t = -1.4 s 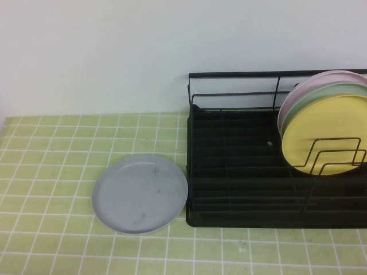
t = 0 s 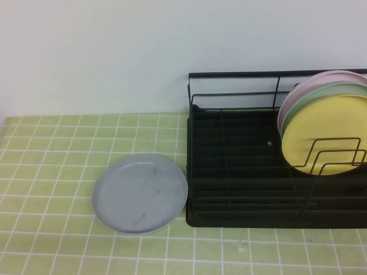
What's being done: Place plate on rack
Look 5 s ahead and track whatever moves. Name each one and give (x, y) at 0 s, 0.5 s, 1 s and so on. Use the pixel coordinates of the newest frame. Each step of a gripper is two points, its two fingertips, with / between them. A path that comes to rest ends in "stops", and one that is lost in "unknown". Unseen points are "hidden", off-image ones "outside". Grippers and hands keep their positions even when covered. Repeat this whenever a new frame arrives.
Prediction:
left gripper: outside outside outside outside outside outside (17, 213)/(17, 226) (58, 155)/(50, 169) (96, 163)/(73, 173) (110, 178)/(84, 184) (108, 188)/(87, 192)

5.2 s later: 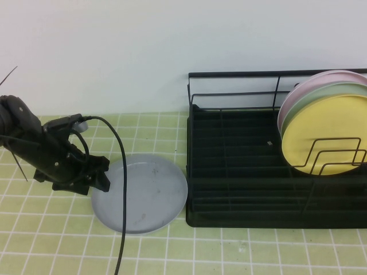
gray plate: (140, 194) (140, 194) (140, 194) (131, 175) (122, 157) (186, 139) (268, 120) (351, 101) (366, 86) (366, 49) (349, 95)
left gripper: (107, 190)/(88, 194) (106, 192)/(90, 195) (104, 194)/(92, 197) (96, 163)/(85, 169) (87, 133)/(78, 142) (150, 106)/(142, 118) (231, 80)/(223, 94) (312, 54)/(305, 71) (359, 40)/(358, 61) (293, 18)/(261, 69) (155, 56)/(128, 107)

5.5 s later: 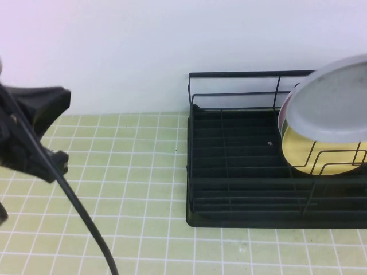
gray plate: (344, 98) (351, 108) (349, 116) (340, 136) (337, 146) stops
left gripper: (70, 96)/(68, 161) (75, 115)/(74, 173) (73, 111)/(73, 170) (72, 108)/(72, 168) outside (16, 261)/(13, 274) (27, 258)/(23, 274) (45, 253)/(40, 271) (63, 247)/(57, 269) (64, 254)/(68, 263) (64, 256)/(70, 262)
right gripper: outside outside (363, 95)/(366, 84) (363, 92)/(365, 74) outside outside outside outside outside outside outside

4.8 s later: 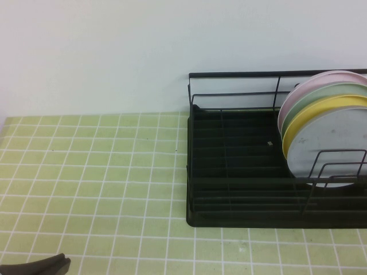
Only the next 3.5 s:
left gripper: (64, 256)/(70, 262) (64, 256)/(70, 262) (64, 255)/(70, 261) (60, 249)/(67, 254) outside outside outside outside

